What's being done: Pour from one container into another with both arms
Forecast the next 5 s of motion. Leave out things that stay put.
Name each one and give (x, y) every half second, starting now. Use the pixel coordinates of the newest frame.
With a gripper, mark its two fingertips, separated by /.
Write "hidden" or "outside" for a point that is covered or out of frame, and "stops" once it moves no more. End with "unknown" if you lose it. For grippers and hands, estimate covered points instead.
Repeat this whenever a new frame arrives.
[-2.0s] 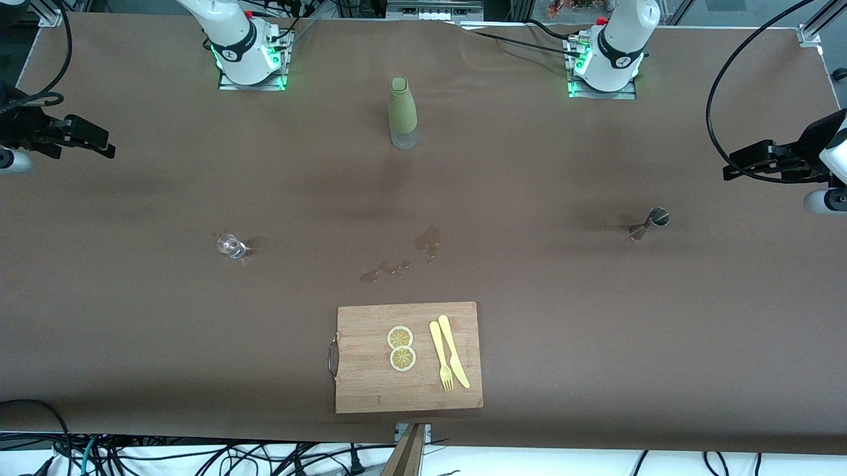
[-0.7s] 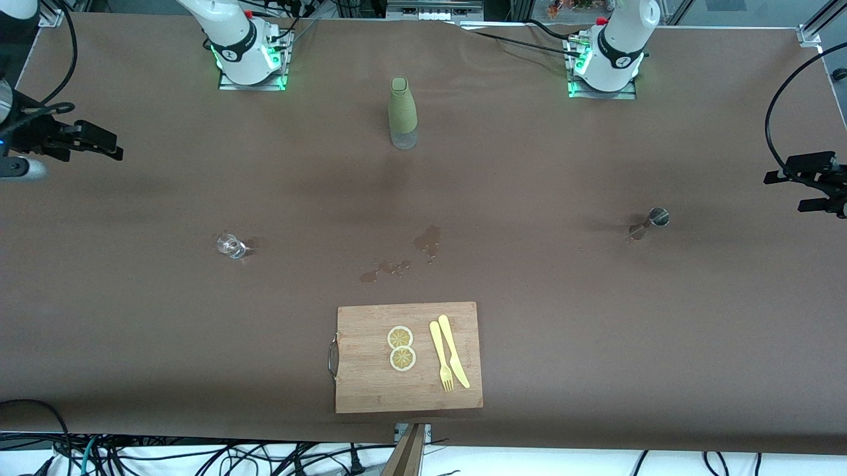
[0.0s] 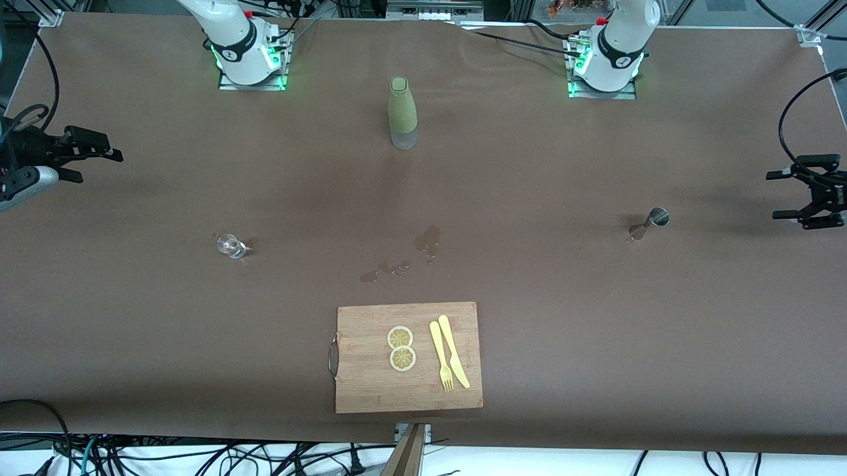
small clear glass: (233, 246) (233, 246) (233, 246) (233, 246) (233, 246) (233, 246) (233, 246) (230, 245) (231, 245) (237, 246) (255, 248)
robot's left gripper: (766, 178)/(772, 214) (725, 187)/(727, 224) (723, 190)/(728, 226) (693, 192)/(697, 226) (669, 195)/(671, 228) (655, 199)/(654, 232) (649, 202)/(647, 236) (646, 208)/(646, 238) (644, 215)/(644, 232) stops
robot's right gripper: (82, 178)/(119, 158) (102, 202)/(123, 170) (133, 233)/(141, 194) (169, 259)/(176, 222) (207, 266)/(213, 231) (237, 264)/(241, 231) (242, 261)/(246, 232) (247, 253)/(249, 240) (248, 249)/(249, 243) (258, 252)/(258, 246) (279, 251)/(279, 245)

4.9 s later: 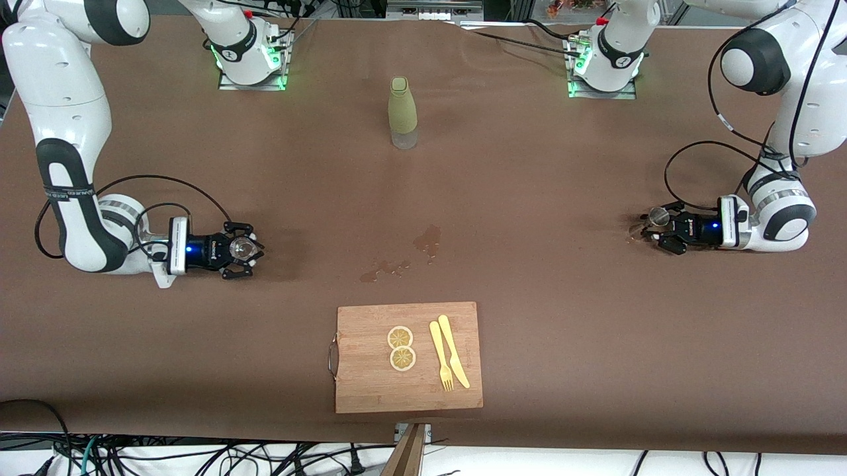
small clear glass: (245, 249) (278, 248) (313, 247) (357, 246) (392, 241) (412, 239) (422, 235) (425, 237) (425, 241) stops
metal jigger: (648, 223) (648, 225) (647, 227) (626, 234) (576, 253) (519, 267) (470, 265) (449, 257) (442, 255) stops
robot's left gripper: (641, 218)/(642, 233) (642, 223)/(642, 230) (640, 224)/(640, 231) (622, 229)/(622, 237) (569, 254)/(568, 262) (512, 266)/(512, 274) (466, 262)/(466, 270) (445, 254)/(444, 262) (440, 250)/(439, 258) stops
robot's right gripper: (269, 253)/(269, 247) (307, 248)/(306, 242) (335, 245)/(333, 239) (387, 248)/(386, 242) (417, 245)/(417, 238) (429, 245)/(429, 239) (440, 243)/(441, 236) (441, 246)/(441, 240) (439, 249)/(440, 243) (432, 256)/(433, 250) (431, 255)/(431, 249)

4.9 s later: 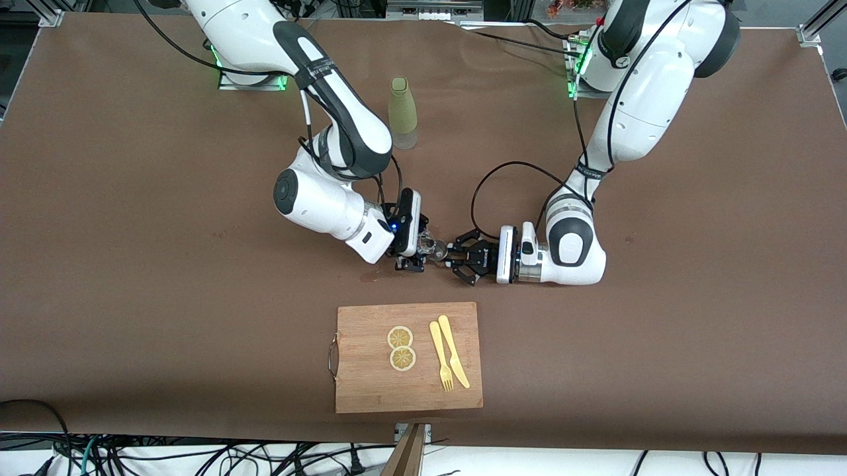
small clear glass: (425, 246) (426, 246) (424, 246) (414, 248) (404, 251) (372, 255) (314, 258) (261, 247) (248, 238) stops
metal jigger: (438, 254) (438, 254) (438, 254) (442, 255) (446, 257) (479, 259) (547, 261) (603, 250) (623, 238) (629, 230) (631, 226)
robot's left gripper: (436, 251)/(435, 259) (436, 251)/(435, 259) (436, 251)/(435, 259) (436, 251)/(435, 259) (438, 253)/(438, 261) (471, 262)/(470, 270) (543, 260)/(542, 268) (602, 249)/(602, 257) (616, 237)/(617, 244) (623, 230)/(623, 238) (624, 225)/(624, 233)
robot's right gripper: (432, 255)/(432, 249) (430, 255)/(431, 249) (431, 255)/(432, 249) (437, 254)/(438, 248) (431, 258)/(432, 252) (396, 264)/(396, 258) (335, 264)/(335, 257) (280, 248)/(280, 243) (269, 241)/(269, 236) (271, 242)/(271, 233) (256, 251)/(257, 220)

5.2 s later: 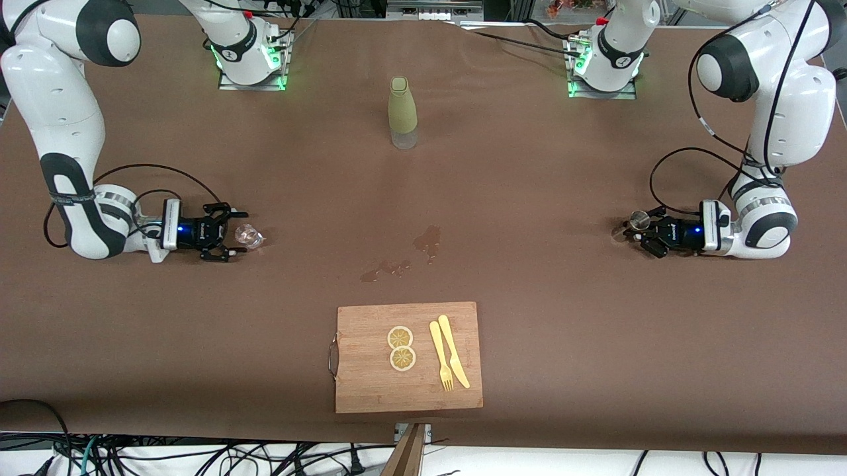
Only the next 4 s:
robot's left gripper: (624, 225)/(624, 233) (637, 227)/(638, 254) (686, 220)/(683, 255) (705, 220)/(711, 247) (682, 213)/(705, 232) (704, 206)/(744, 230) (726, 196)/(775, 207) (714, 179)/(769, 184) (707, 179)/(763, 184)
robot's right gripper: (245, 248)/(246, 216) (198, 236)/(196, 202) (154, 223)/(149, 185) (125, 211)/(126, 175) (100, 192)/(115, 161) (83, 162)/(120, 144) (75, 154)/(124, 155) (66, 161)/(116, 164) (68, 161)/(117, 165)

